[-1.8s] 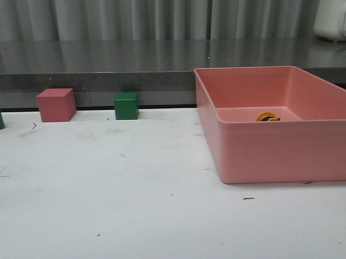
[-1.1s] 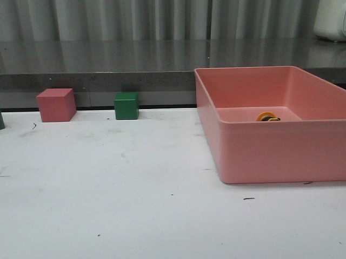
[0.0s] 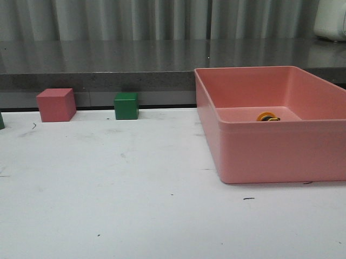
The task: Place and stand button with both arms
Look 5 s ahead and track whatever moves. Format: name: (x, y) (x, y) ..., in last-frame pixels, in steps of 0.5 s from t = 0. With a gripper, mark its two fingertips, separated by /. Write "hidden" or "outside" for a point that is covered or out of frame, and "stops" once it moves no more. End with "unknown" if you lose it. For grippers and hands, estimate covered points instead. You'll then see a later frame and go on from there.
yellow-capped push button switch: (271, 125) (271, 125) (271, 125) (271, 125) (271, 125) (271, 125) (271, 125) (271, 125) (271, 125) (271, 125) (254, 119)
robot's right gripper: outside outside outside outside outside outside (306, 45)/outside (287, 88)/(326, 86) (269, 95)/(306, 95) (260, 109)/(293, 109) (259, 132)/(287, 133)

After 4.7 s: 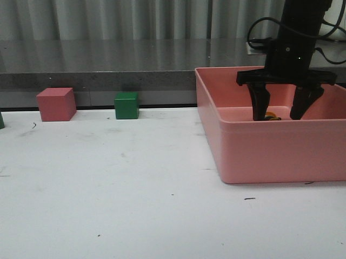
yellow-capped push button switch: (271, 125) (242, 114) (214, 103) (185, 93) (147, 117) (108, 142) (94, 157) stops
robot's right gripper: (260, 122)/(290, 122) (264, 134)/(281, 134) (256, 106)/(272, 107) (168, 98)/(186, 99) (90, 131)/(112, 133) (82, 155)/(103, 158) (85, 155)/(106, 158) (77, 139)/(104, 143) (70, 60)/(102, 62) outside outside

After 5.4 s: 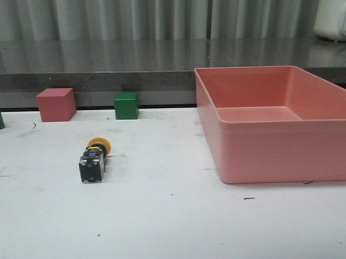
robot's left gripper: outside outside outside outside outside outside/(13, 25) (45, 87)/(87, 85) (77, 126)/(115, 124) (81, 155)/(118, 154) (82, 162)/(115, 161) (89, 162)/(108, 161)

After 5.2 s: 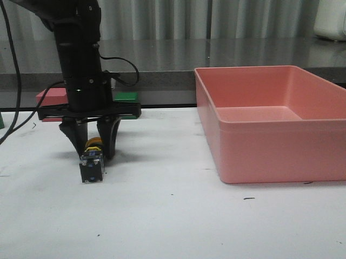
yellow-capped push button switch: (92, 160) (57, 101) (18, 76) hidden (5, 105) (18, 118) (26, 144) (33, 148) (33, 149) stops
robot's left gripper: (88, 161)/(108, 161) (59, 87)/(79, 90) (1, 64)/(23, 68) outside outside/(9, 75) (11, 99)/(32, 101) (22, 137)/(41, 139) (29, 130)/(48, 132) (27, 138)/(46, 140) (3, 127)/(35, 130) outside

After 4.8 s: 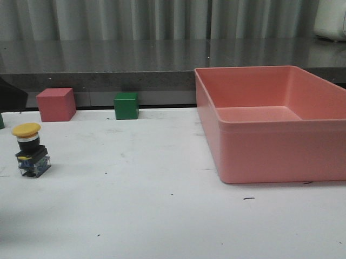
robot's left gripper: outside/(18, 109) outside outside outside outside outside outside outside outside stops

